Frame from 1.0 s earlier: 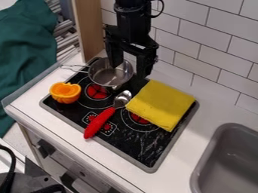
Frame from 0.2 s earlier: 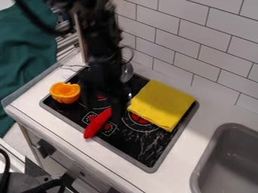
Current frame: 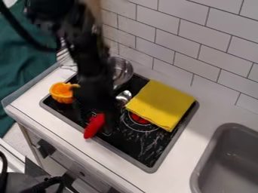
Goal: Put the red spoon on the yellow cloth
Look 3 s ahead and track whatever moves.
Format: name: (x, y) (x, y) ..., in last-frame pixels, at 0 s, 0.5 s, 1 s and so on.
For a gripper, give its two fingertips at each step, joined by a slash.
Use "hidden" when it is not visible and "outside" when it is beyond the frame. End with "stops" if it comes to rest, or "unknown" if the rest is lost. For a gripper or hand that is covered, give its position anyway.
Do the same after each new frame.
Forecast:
red-handled metal spoon: (107, 114) (106, 113) (109, 112) (112, 106) (116, 100) (150, 88) (160, 100)
black robot gripper: (82, 120)/(108, 133) (82, 127)/(108, 139) (89, 123)/(110, 130) (98, 112)/(115, 119) (107, 101)/(121, 107) (140, 91)/(154, 97) (151, 102)/(164, 109)

